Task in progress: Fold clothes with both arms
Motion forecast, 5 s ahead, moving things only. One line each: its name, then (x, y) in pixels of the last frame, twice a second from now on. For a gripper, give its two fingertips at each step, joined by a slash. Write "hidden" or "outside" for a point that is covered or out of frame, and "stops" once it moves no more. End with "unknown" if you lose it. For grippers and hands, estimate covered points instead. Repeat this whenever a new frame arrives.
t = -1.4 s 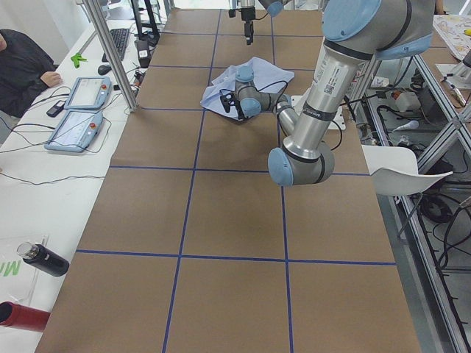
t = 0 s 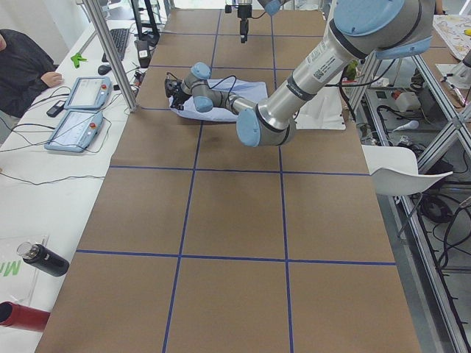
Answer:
robot's left gripper: (173, 107)/(173, 107) (168, 104)/(168, 101) (170, 103)/(169, 90) (181, 116)/(180, 100) (185, 118)/(185, 102) (186, 117)/(185, 101) (186, 115)/(186, 99) (187, 114)/(187, 98) (188, 112)/(187, 95) (191, 102)/(190, 85) (190, 99)/(190, 82)
robot's right gripper: (243, 44)/(245, 42) (241, 44)/(243, 42) (233, 50)/(235, 48) (230, 70)/(230, 64) (230, 87)/(227, 78) (230, 92)/(225, 82) (229, 91)/(224, 80) (225, 81)/(220, 71) (227, 74)/(221, 63) (212, 81)/(207, 71) (204, 87)/(199, 77)

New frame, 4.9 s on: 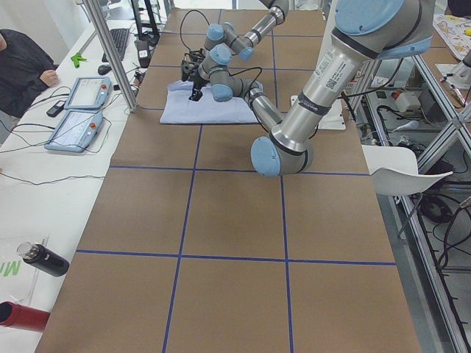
robot's left gripper: (190, 99)/(190, 82) (190, 99)/(190, 82) (190, 97)/(190, 80) (190, 96)/(190, 79) (196, 96)/(195, 79) (227, 101)/(223, 85) (253, 110)/(247, 95) (260, 117)/(253, 103) (261, 123)/(255, 109) stops
robot's right gripper: (205, 86)/(200, 77) (202, 86)/(198, 76) (200, 83)/(196, 73) (198, 79)/(194, 68) (201, 75)/(196, 65) (214, 68)/(211, 62) (223, 62)/(223, 57) (227, 59)/(228, 56) stops

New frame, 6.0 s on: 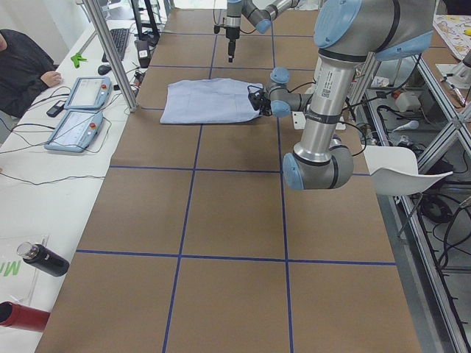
robot's right gripper: (231, 63)/(233, 59) (241, 74)/(245, 69) (251, 84)/(257, 78) (258, 90)/(263, 82) (258, 91)/(265, 84) (257, 93)/(265, 85) (257, 93)/(265, 86) stops

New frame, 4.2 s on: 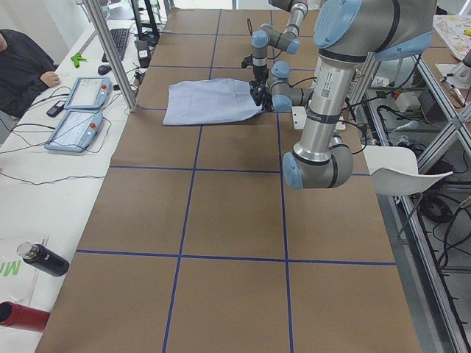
light blue shirt: (213, 101) (213, 101) (213, 101) (213, 101) (213, 101) (214, 101) (214, 101) (215, 101) (215, 101) (218, 102) (224, 104)
robot's left gripper: (263, 110)/(263, 109) (263, 110)/(262, 110) (263, 110)/(262, 110) (263, 110)/(263, 110) (263, 110)/(263, 109) (263, 110)/(263, 109) (263, 110)/(262, 110) (263, 110)/(262, 109) (263, 109)/(262, 109) (263, 110)/(263, 109) (272, 108)/(272, 108)
robot's right gripper: (257, 94)/(264, 87) (258, 93)/(262, 89) (258, 92)/(263, 87) (257, 92)/(265, 84) (261, 94)/(269, 85) (262, 95)/(270, 86) (263, 94)/(268, 89) (263, 93)/(267, 90) (263, 91)/(264, 91) (263, 91)/(263, 90) (269, 88)/(269, 88)

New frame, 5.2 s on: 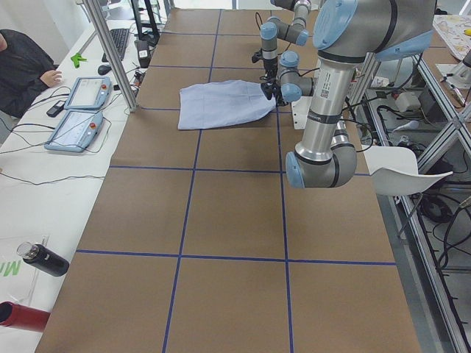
light blue shirt: (225, 104) (240, 106) (252, 108) (257, 108) (252, 109) (248, 110) (243, 111) (239, 112) (236, 111) (233, 111) (230, 110)
robot's left gripper: (277, 106)/(276, 106) (292, 101)/(292, 101) (307, 98)/(307, 97) (310, 95)/(309, 95) (289, 91)/(288, 91) (260, 95)/(260, 95) (242, 104)/(242, 104) (234, 110)/(234, 110) (222, 117)/(222, 117) (218, 120)/(218, 120) (211, 118)/(210, 115)
robot's right gripper: (272, 88)/(272, 87) (287, 81)/(287, 80) (303, 75)/(303, 75) (299, 74)/(299, 74) (280, 74)/(280, 74) (260, 74)/(260, 74) (236, 78)/(236, 78) (226, 84)/(226, 84) (220, 89)/(220, 89) (218, 90)/(218, 90) (212, 89)/(218, 86)

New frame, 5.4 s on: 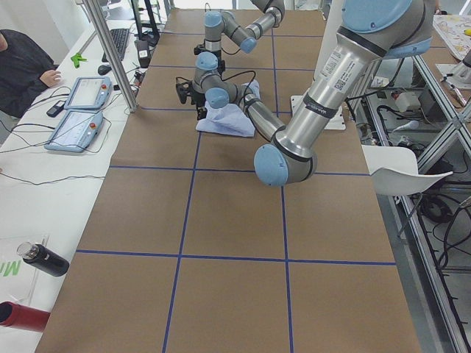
robot's left gripper: (199, 119)/(194, 107) (198, 122)/(192, 107) (198, 123)/(193, 107) (198, 122)/(193, 107) (198, 122)/(193, 107) (198, 122)/(193, 107) (198, 122)/(193, 107) (200, 120)/(197, 104) (190, 134)/(193, 117) (154, 171)/(164, 154) (131, 207)/(148, 188)
robot's right gripper: (209, 87)/(220, 81) (231, 95)/(240, 89) (247, 96)/(255, 88) (253, 99)/(260, 90) (245, 100)/(253, 91) (244, 95)/(251, 86) (241, 88)/(248, 80) (230, 75)/(237, 68) (216, 54)/(219, 46) (210, 31)/(211, 23) (213, 12)/(211, 5)

